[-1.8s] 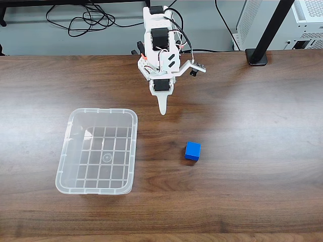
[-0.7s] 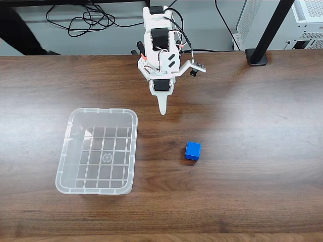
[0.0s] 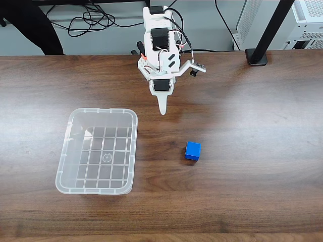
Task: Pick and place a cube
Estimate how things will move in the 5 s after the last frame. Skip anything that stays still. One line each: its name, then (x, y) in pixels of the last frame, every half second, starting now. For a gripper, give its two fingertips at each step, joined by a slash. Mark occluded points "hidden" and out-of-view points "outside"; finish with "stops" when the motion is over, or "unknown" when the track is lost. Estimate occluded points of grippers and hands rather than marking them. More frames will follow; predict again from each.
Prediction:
white robot gripper: (163, 114)/(163, 111) (163, 114)/(163, 111) (167, 118)/(167, 115) (171, 121)/(171, 118) (176, 123)/(176, 120) (185, 123)/(185, 119) (187, 140)/(188, 128) (188, 157)/(191, 137) (189, 167)/(193, 144) (182, 162)/(186, 146) (181, 165)/(186, 144)

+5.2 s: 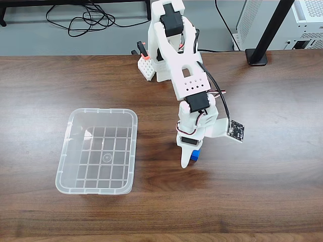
blue cube: (193, 151) (192, 152) (190, 151) (148, 149) (95, 150) (96, 159) stops
white robot gripper: (184, 167)/(189, 143) (190, 165)/(193, 144) (187, 160)/(190, 146) (139, 160)/(147, 144) (85, 157)/(100, 143) (93, 158)/(110, 140) (150, 131)/(152, 125) (169, 120)/(169, 116) (167, 118)/(167, 115) stops

